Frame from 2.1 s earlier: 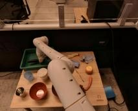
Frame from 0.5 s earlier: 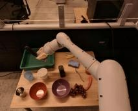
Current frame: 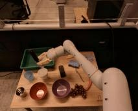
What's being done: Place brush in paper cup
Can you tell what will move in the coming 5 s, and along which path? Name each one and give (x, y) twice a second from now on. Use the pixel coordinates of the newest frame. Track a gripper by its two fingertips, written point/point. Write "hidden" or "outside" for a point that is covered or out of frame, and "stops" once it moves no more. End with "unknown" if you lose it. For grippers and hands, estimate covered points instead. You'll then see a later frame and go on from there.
black-handled brush: (37, 59) (38, 62) (40, 63) (39, 64) (39, 65) (40, 67) (41, 72) (41, 73) (42, 74) (42, 74) (43, 73)
robot's right gripper: (37, 61)/(36, 60) (38, 64)/(38, 63) (40, 66)/(40, 65) (39, 67)/(39, 66) (39, 67)/(39, 66) (40, 70)/(39, 69) (41, 76)/(38, 69) (42, 76)/(36, 63) (43, 75)/(37, 63) (43, 75)/(38, 62) (45, 74)/(38, 62)

